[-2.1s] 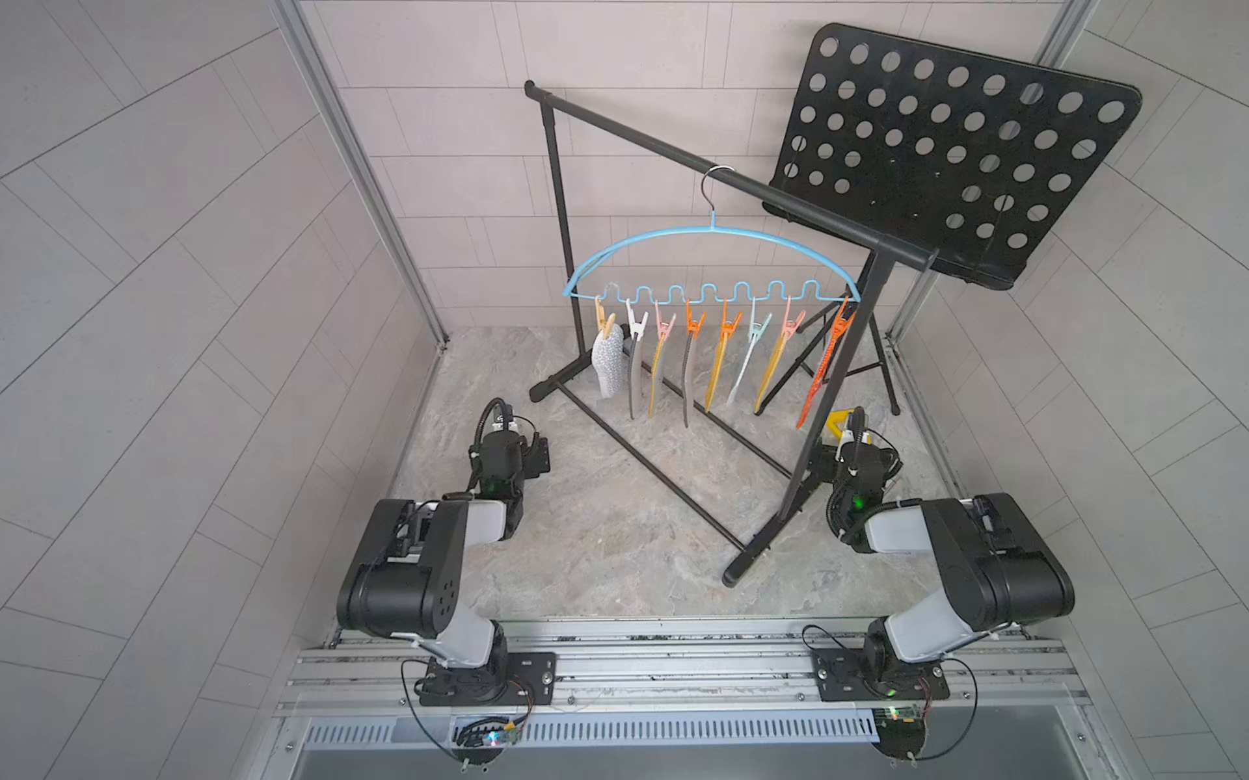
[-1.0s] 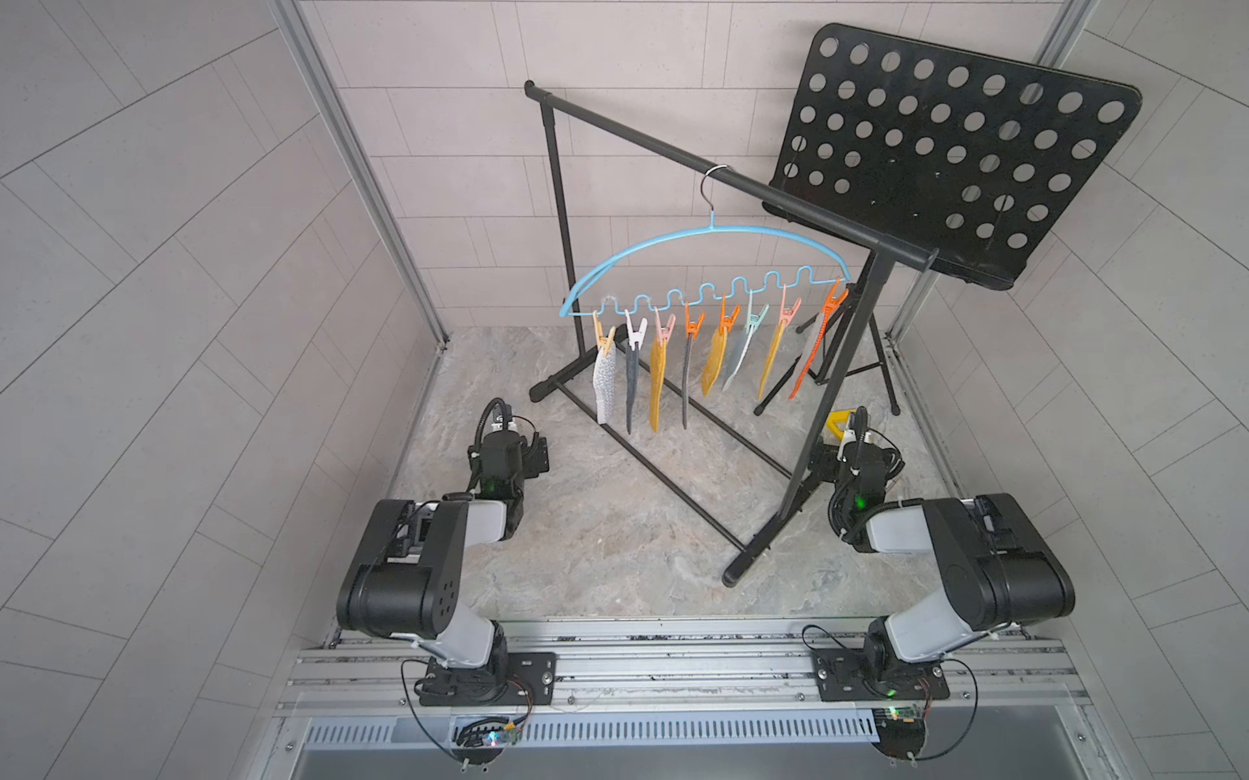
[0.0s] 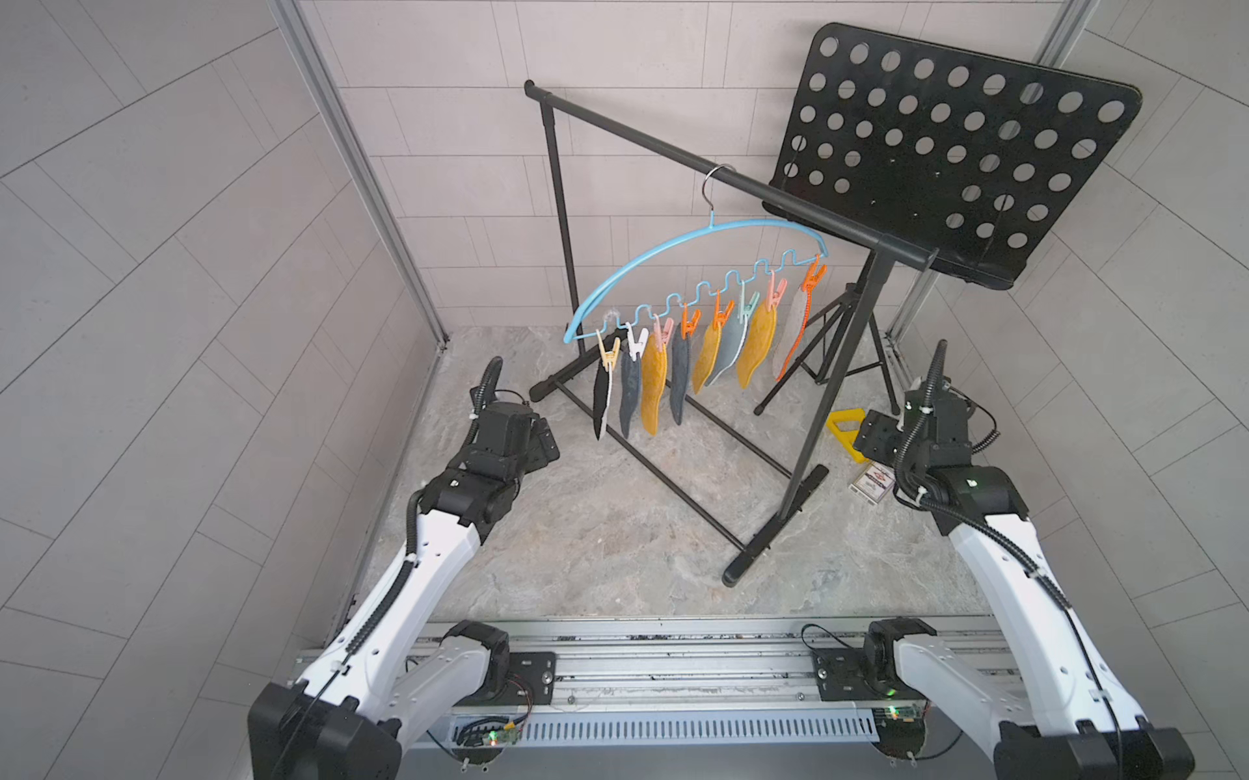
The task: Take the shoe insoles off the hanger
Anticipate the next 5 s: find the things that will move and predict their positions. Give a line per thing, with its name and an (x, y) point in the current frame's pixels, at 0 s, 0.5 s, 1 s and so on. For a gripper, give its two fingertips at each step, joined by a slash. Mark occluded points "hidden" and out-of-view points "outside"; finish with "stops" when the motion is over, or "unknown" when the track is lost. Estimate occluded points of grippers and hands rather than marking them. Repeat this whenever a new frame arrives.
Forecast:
black clothes rack: (718, 333) (718, 333) (718, 333) (716, 333) (702, 329) (688, 325) (669, 322) (662, 324) (638, 330) (594, 327) (587, 307)
blue clip hanger: (699, 271) (698, 275) (694, 276) (697, 280) (685, 275) (674, 270) (646, 273) (634, 268) (621, 266) (591, 268) (604, 253)
black insole: (603, 398) (606, 419) (603, 419) (628, 432) (629, 426) (630, 420) (605, 435) (598, 426) (606, 426) (572, 435) (589, 408)
grey-blue insole: (630, 394) (633, 418) (630, 413) (654, 424) (652, 415) (650, 405) (628, 425) (619, 407) (622, 402) (586, 399) (602, 383)
yellow insole: (654, 386) (659, 403) (655, 397) (675, 406) (670, 398) (664, 390) (640, 404) (630, 387) (633, 389) (597, 394) (607, 369)
left gripper: (537, 415)/(550, 429) (511, 468)/(527, 478) (512, 482)/(528, 494) (520, 477)/(535, 488) (525, 426)/(539, 436) (530, 375)/(544, 383) (536, 305)/(552, 311) (530, 281)/(545, 283) (500, 297)/(518, 300) (449, 331)/(470, 331) (451, 340)/(471, 340)
right gripper: (859, 423)/(870, 411) (856, 511)/(870, 496) (836, 509)/(850, 496) (799, 479)/(806, 460) (790, 463)/(794, 442) (780, 446)/(781, 425) (766, 434)/(766, 416) (761, 435)/(761, 417) (756, 425)/(758, 409) (747, 388)/(754, 376) (753, 343)/(760, 333)

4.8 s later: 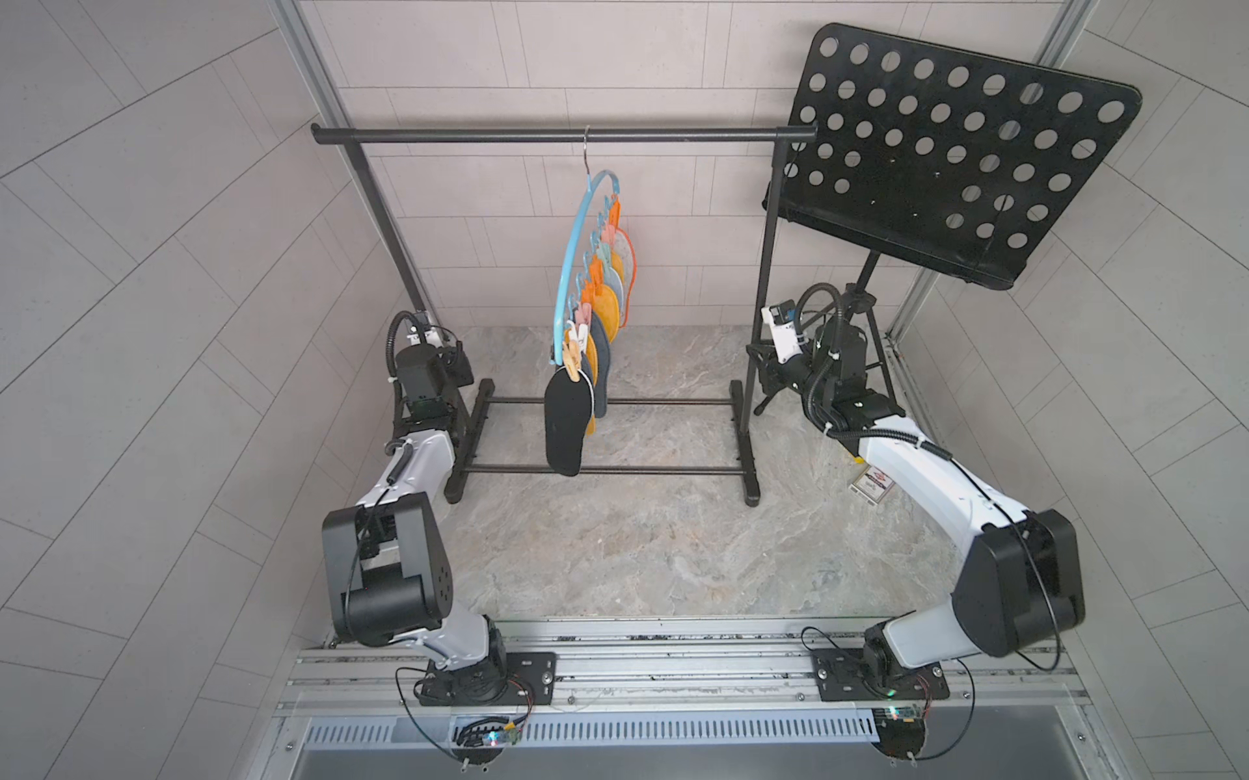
black clothes rack: (578, 314) (602, 298) (615, 299) stops
blue clip hanger: (587, 261) (628, 242) (632, 257) (637, 255) (637, 249) (636, 257) (637, 254) (636, 250) stops
black insole: (566, 421) (625, 389) (619, 410) (626, 414) (621, 401) (617, 415) (620, 409) (618, 406) (607, 417) (591, 398) (568, 392)
grey-blue insole: (580, 390) (635, 372) (624, 390) (633, 396) (627, 383) (623, 390) (623, 386) (616, 385) (601, 391) (607, 388) (597, 381)
yellow insole: (587, 382) (636, 348) (630, 371) (637, 356) (637, 360) (633, 364) (632, 359) (630, 357) (623, 362) stops
left gripper: (443, 345)/(463, 345) (464, 332)/(484, 332) (486, 348)/(511, 345) (513, 417)/(534, 429) (538, 467)/(539, 498) (547, 521)/(532, 567) (545, 542)/(529, 588) (543, 552)/(527, 595) stops
right gripper: (747, 353)/(755, 343) (760, 329)/(768, 319) (760, 372)/(768, 358) (761, 423)/(767, 404) (735, 475)/(750, 457) (664, 459)/(680, 438) (632, 430)/(647, 410) (618, 416)/(629, 398) (610, 424)/(618, 408) (605, 419)/(615, 404) (594, 410)/(607, 395)

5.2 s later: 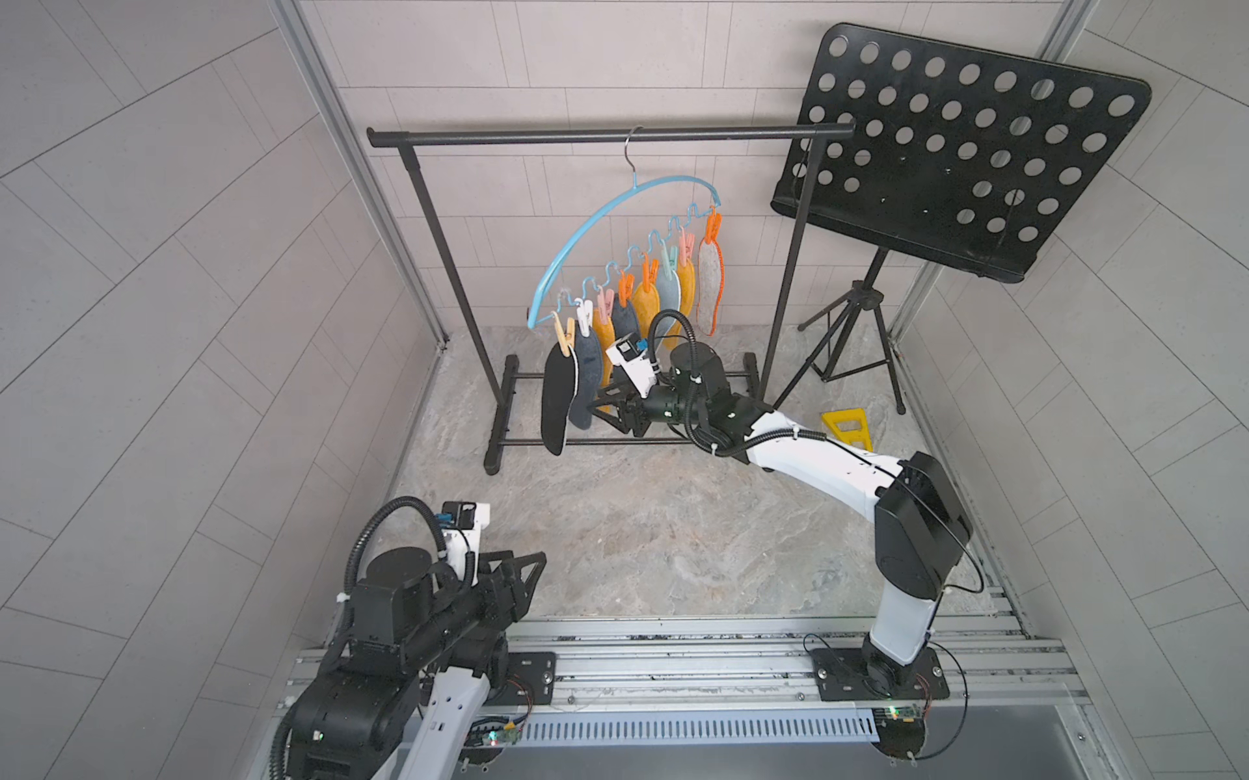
blue clip hanger: (626, 244) (626, 242) (626, 242) (629, 245) (642, 254) (653, 262) (658, 263) (652, 263) (646, 257) (636, 250) (629, 251)
black insole: (558, 398) (558, 369) (553, 369) (570, 385) (613, 416) (649, 444) (656, 458) (656, 462) (656, 464) (677, 501) (588, 516)
grey-blue insole: (586, 378) (584, 367) (579, 366) (600, 380) (646, 403) (675, 414) (636, 380) (656, 390) (640, 382) (632, 372) (623, 378)
yellow insole: (607, 365) (605, 356) (604, 358) (613, 361) (637, 383) (655, 391) (654, 349) (642, 361) (642, 357) (623, 335) (623, 349)
left gripper: (544, 554)/(525, 597) (545, 554)/(526, 596) (546, 554)/(527, 595) (547, 528)/(537, 563) (550, 464)/(563, 483) (566, 406)/(594, 413) (632, 367)/(646, 384) (654, 369)/(660, 380) (663, 361)/(665, 370) (658, 351)/(660, 359) (650, 354)/(652, 361)
right gripper: (587, 408)/(601, 392) (560, 398)/(573, 381) (550, 390)/(560, 377) (573, 405)/(580, 391) (626, 428)/(631, 417) (669, 449)/(673, 441) (675, 464)/(679, 454) (675, 466)/(679, 458) (675, 468)/(679, 460) (695, 503)/(697, 493) (604, 515)/(607, 505)

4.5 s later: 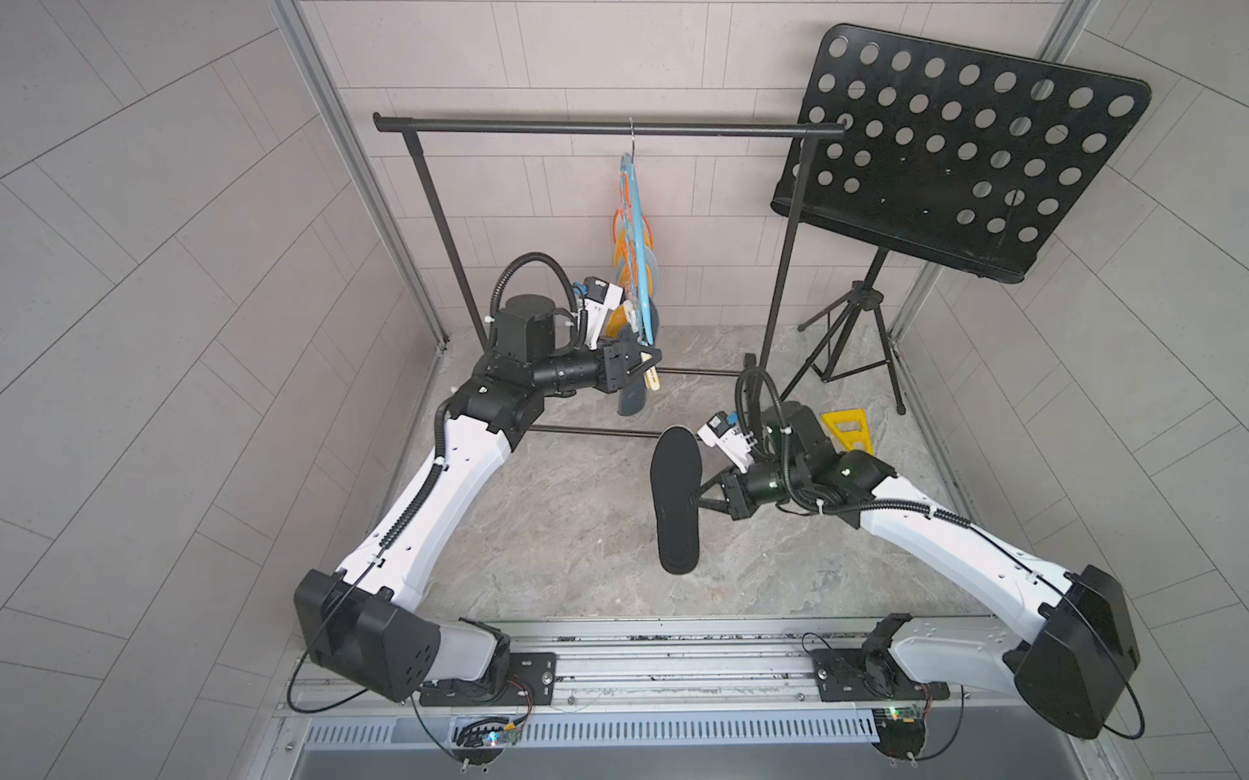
black insole: (677, 501) (588, 516) (498, 530) (472, 534) stops
grey-blue insole: (632, 372) (623, 378) (613, 385) (614, 389) (616, 392) (624, 391) (618, 393) (637, 402) (649, 410) (644, 387) (649, 409)
yellow insole: (623, 335) (623, 349) (624, 363) (628, 369) (632, 370) (620, 354) (622, 365) (626, 373) (644, 387) (629, 365) (640, 381)
left gripper: (658, 351)/(660, 359) (650, 354)/(652, 361) (642, 356)/(644, 364) (640, 360)/(642, 367) (640, 364)/(642, 372) (639, 365)/(641, 373) (633, 380)/(639, 388) (601, 430)/(610, 446) (546, 503)/(540, 539) (530, 508)/(527, 547) (533, 511)/(529, 550)
right gripper: (695, 503)/(697, 493) (604, 515)/(607, 505) (514, 527)/(518, 517) (518, 536)/(523, 519) (565, 543)/(571, 517) (684, 560)/(694, 538) (761, 559)/(774, 543) (760, 559)/(773, 543) (749, 554)/(762, 539) (720, 503)/(734, 489) (668, 398)/(674, 384)

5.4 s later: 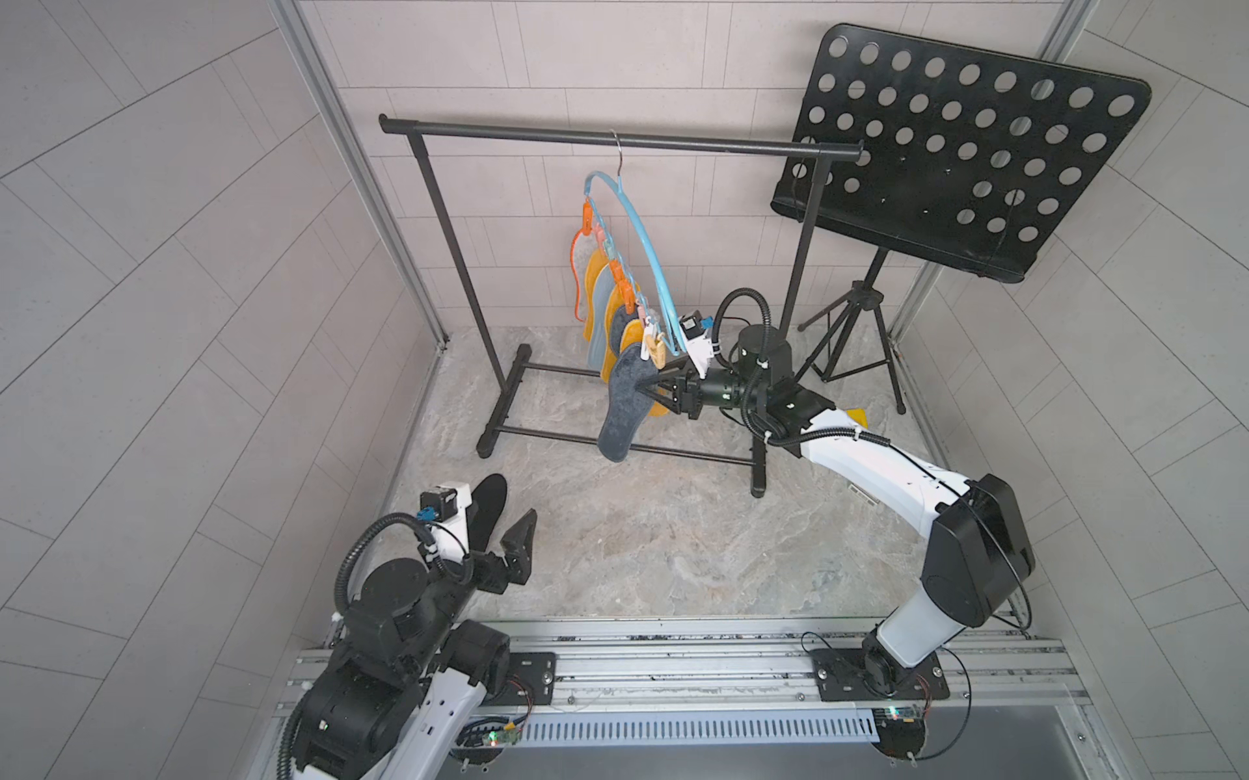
blue clip hanger: (636, 259) (629, 263) (630, 263) (629, 269) (631, 268) (631, 265) (630, 263) (626, 260) (614, 254) (606, 251) (601, 250)
grey-blue insole: (626, 404) (625, 416) (628, 423) (632, 432) (632, 436) (633, 438) (634, 441) (638, 452) (628, 514) (553, 541) (515, 532)
yellow insole: (644, 369) (611, 381) (625, 371) (621, 376) (627, 372) (627, 366) (624, 360) (622, 357) (620, 365) stops
left gripper: (535, 511)/(531, 550) (538, 511)/(533, 552) (592, 422)/(611, 430) (612, 381)/(629, 390) (623, 362)/(635, 376) (628, 350)/(636, 364) (629, 341)/(635, 353) (630, 333)/(634, 343) stops
right gripper: (636, 388)/(642, 376) (632, 390)/(635, 382) (636, 395)/(638, 388) (638, 398)/(640, 390) (638, 399)/(640, 392) (639, 402)/(641, 394) (639, 405)/(641, 397) (643, 416)/(645, 408) (632, 472)/(634, 463) (566, 495)/(568, 486) (544, 488)/(550, 473)

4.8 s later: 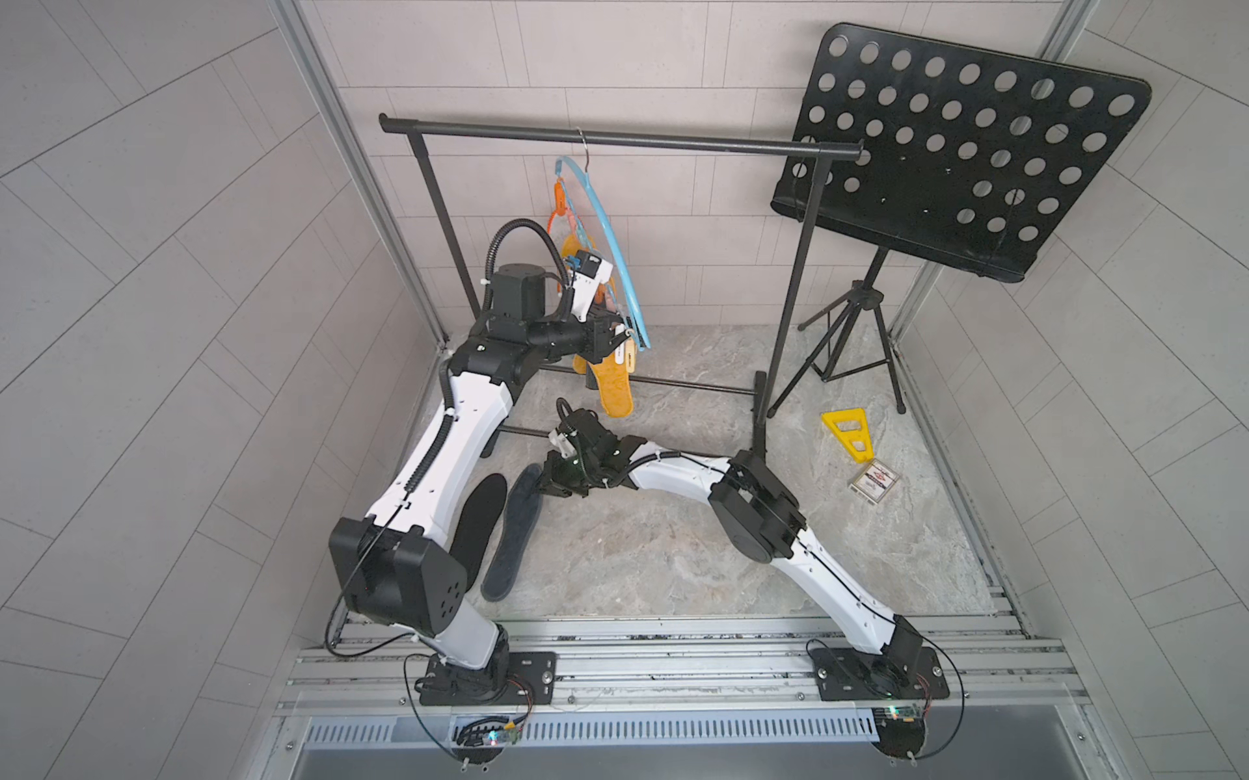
yellow insole: (615, 369) (617, 359) (611, 367) (612, 364) (614, 372) (613, 376) (614, 375) (617, 385) (607, 379) (598, 384) (589, 388)
left gripper: (626, 326)/(630, 335) (624, 326)/(628, 335) (621, 330)/(624, 339) (624, 331)/(628, 341) (616, 361)/(628, 369) (587, 437)/(605, 443) (563, 489)/(579, 494) (554, 496)/(569, 502) stops
right gripper: (539, 487)/(541, 478) (554, 489)/(568, 464) (693, 509)/(710, 491) (745, 524)/(764, 507) (773, 532)/(792, 515) (773, 532)/(792, 515) (752, 526)/(772, 507) (700, 494)/(719, 474) (640, 422)/(655, 405) (614, 397)/(624, 385) (587, 372)/(593, 365)

